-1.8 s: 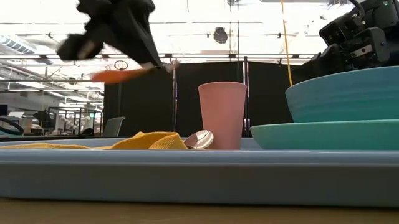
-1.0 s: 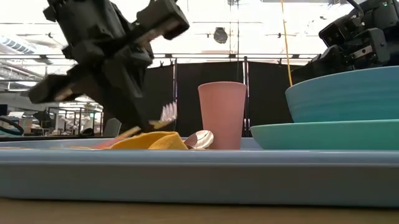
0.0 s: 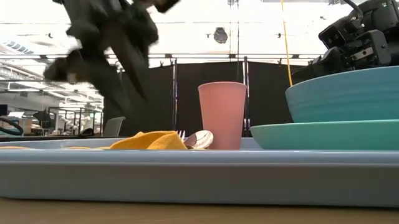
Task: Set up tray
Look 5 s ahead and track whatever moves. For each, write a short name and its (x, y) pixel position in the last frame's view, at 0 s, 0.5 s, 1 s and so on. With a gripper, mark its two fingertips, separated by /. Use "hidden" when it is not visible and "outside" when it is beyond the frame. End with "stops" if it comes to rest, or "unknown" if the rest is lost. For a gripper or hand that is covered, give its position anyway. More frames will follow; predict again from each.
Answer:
knife with pale yellow handle: hidden hidden hidden hidden hidden hidden (67, 79) (113, 103) (89, 127) (91, 148) (89, 148)
robot's left gripper: (134, 119)/(154, 107) outside outside outside outside outside (69, 66)/(77, 61) (118, 129)/(129, 122) (75, 150)/(90, 143) (70, 170)/(119, 146) (108, 82)/(133, 56)

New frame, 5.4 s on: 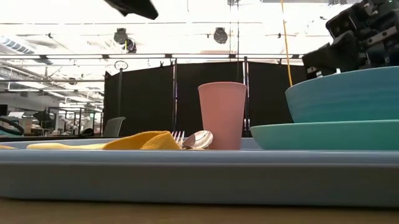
robot's left gripper: (161, 21)/(160, 20) (164, 4)/(164, 4) (120, 42)/(120, 42) (110, 59)/(110, 59) (109, 53)/(109, 53) (105, 60)/(105, 60) (105, 71)/(104, 70) stops
robot's right gripper: (301, 58)/(301, 58) (305, 41)/(305, 41) (310, 54)/(310, 54) stops

